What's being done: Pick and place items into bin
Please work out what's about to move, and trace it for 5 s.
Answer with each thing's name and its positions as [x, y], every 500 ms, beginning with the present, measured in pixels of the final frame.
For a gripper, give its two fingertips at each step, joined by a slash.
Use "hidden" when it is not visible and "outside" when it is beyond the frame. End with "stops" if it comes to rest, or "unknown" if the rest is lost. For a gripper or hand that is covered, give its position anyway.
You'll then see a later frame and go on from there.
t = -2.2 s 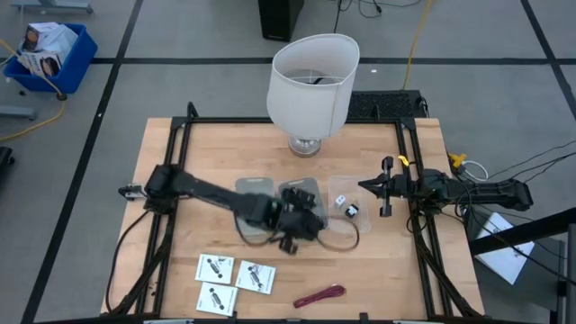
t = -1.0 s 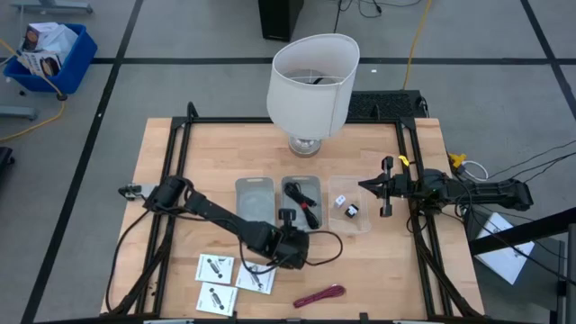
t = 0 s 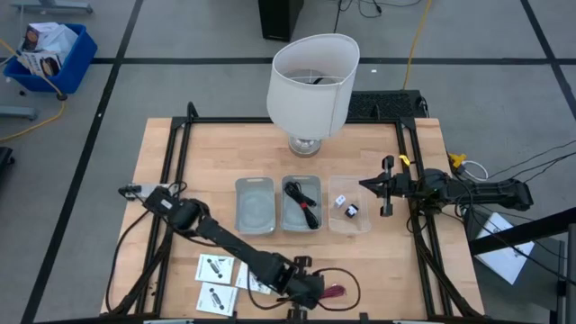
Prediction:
maroon coiled cable: [320, 295] [320, 295] [320, 295] [319, 291] [315, 283] [311, 280] [311, 279] [311, 273] [307, 247] [304, 221] [302, 205]
robot's left gripper: [314, 292]/[314, 296] [319, 285]/[318, 303] [314, 279]/[313, 297] [308, 274]/[308, 283] [307, 265]/[306, 270] [309, 267]/[307, 282] [306, 259]/[303, 278] [306, 272]/[305, 274] [308, 240]/[308, 241] [294, 190]/[293, 191] [295, 193]/[294, 193]

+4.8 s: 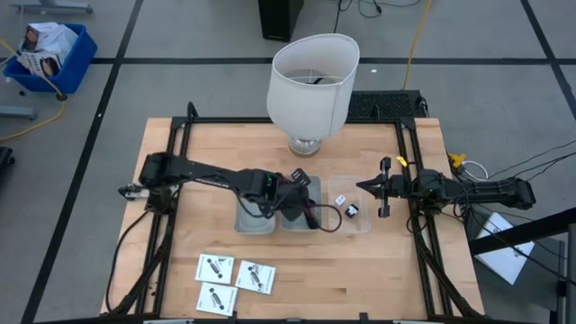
robot's left gripper: [295, 191]/[294, 191] [301, 196]/[300, 197] [299, 197]/[299, 198] [301, 198]/[300, 199] [301, 200]/[300, 201] [303, 199]/[299, 203] [300, 195]/[298, 199] [258, 209]/[258, 209] [253, 218]/[253, 218] [242, 211]/[242, 211] [244, 215]/[244, 215]

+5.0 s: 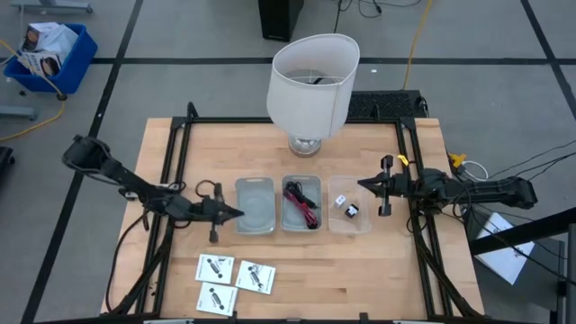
white adapter box: [256, 277] [256, 277] [256, 277] [256, 277] [256, 279] [256, 282] [263, 255] [259, 207] [257, 195] [255, 197] [253, 199]
robot's left gripper: [244, 215]/[244, 215] [260, 249]/[260, 250] [265, 267]/[264, 276] [263, 260]/[261, 272] [260, 263]/[259, 274] [260, 270]/[260, 271] [269, 250]/[269, 250] [252, 193]/[252, 193] [248, 189]/[249, 190] [250, 193]/[251, 193] [244, 196]/[244, 196]

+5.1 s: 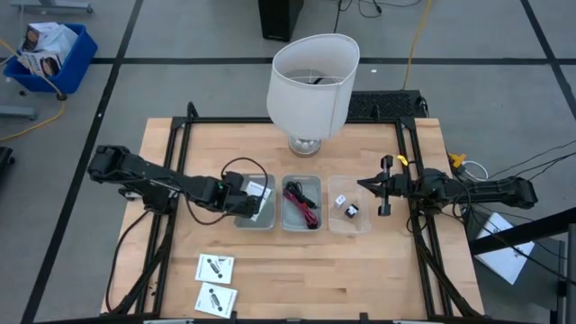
robot's left gripper: [244, 196]/[244, 196] [245, 195]/[245, 195] [249, 189]/[249, 190] [258, 188]/[258, 188] [260, 182]/[260, 183] [262, 195]/[262, 195] [263, 202]/[263, 202] [266, 206]/[265, 206] [269, 197]/[263, 199] [245, 206]/[244, 215] [227, 248]/[227, 257]

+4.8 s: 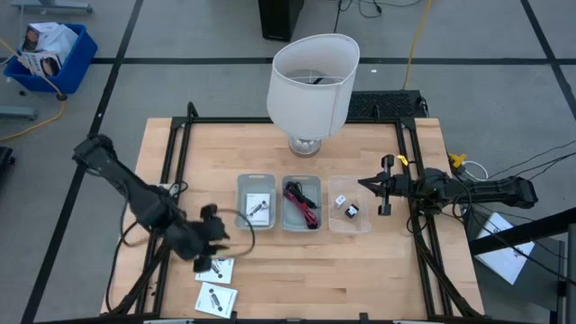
white adapter box: [214, 268] [214, 268] [214, 268] [214, 268] [216, 270] [225, 243] [234, 209] [244, 175] [250, 189] [256, 204] [259, 209]
robot's left gripper: [231, 237]/[230, 247] [221, 255]/[220, 264] [223, 251]/[223, 259] [221, 250]/[221, 259] [224, 255]/[224, 263] [225, 252]/[225, 253] [234, 208]/[234, 208] [252, 167]/[252, 167] [262, 184]/[262, 184] [267, 212]/[267, 212] [269, 215]/[269, 215]

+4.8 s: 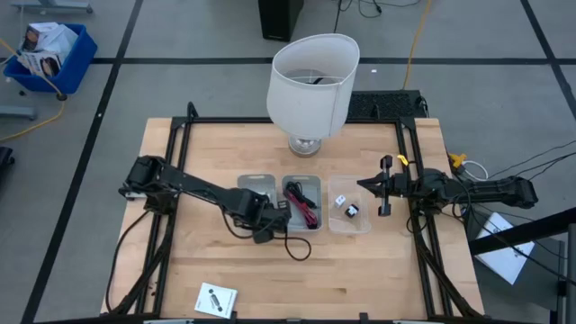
robot's left gripper: [270, 213]/[269, 213] [269, 214]/[268, 214] [271, 211]/[266, 212] [267, 195]/[257, 200] [237, 246]/[235, 256] [222, 312]/[222, 313] outside [215, 322]/[215, 322] [217, 311]/[217, 311] [220, 302]/[220, 302] [229, 270]/[227, 277]

